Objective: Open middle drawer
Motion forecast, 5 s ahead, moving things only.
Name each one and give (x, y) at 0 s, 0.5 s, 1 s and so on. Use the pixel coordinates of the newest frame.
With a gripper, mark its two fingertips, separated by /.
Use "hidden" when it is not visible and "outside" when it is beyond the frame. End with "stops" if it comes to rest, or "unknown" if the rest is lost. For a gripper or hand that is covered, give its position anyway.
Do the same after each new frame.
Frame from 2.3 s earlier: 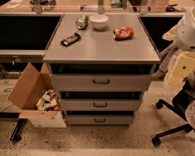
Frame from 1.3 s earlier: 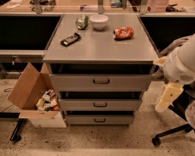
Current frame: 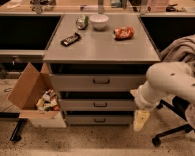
robot gripper: (130, 91)/(136, 130) (125, 98)/(131, 133) (119, 105)/(126, 135) (117, 103)/(124, 133) (114, 101)/(122, 130) (114, 100)/(122, 128) (115, 98)/(121, 126) (117, 97)/(121, 124) (118, 97)/(120, 120) (118, 98)/(118, 116) (118, 100)/(118, 113)

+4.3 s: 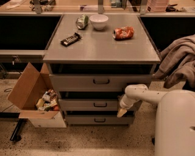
grey drawer with black handle: (100, 91) (100, 93) (100, 94) (100, 95) (100, 95) (100, 95) (100, 95) (100, 95) (100, 96) (100, 98) (100, 101)
robot gripper: (118, 97)/(118, 116) (118, 99)/(118, 114) (118, 102)/(118, 112) (119, 103)/(119, 110) (119, 103)/(119, 110) (118, 101)/(118, 112) (118, 99)/(119, 117) (119, 98)/(122, 123) (119, 102)/(122, 124) (120, 106)/(122, 123) (120, 110)/(122, 121)

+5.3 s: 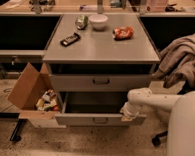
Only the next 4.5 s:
grey drawer with black handle: (100, 103) (100, 104) (101, 105) (101, 105) (101, 105) (101, 105) (101, 105) (100, 108) (101, 112) (101, 112)
robot gripper: (120, 112)/(122, 120) (121, 113)/(123, 121) (121, 114)/(123, 122) (121, 113)/(126, 130) (122, 108)/(129, 135) (122, 111)/(128, 137) (122, 115)/(127, 135) (123, 119)/(125, 130) (124, 123)/(126, 132) (124, 123)/(126, 132)

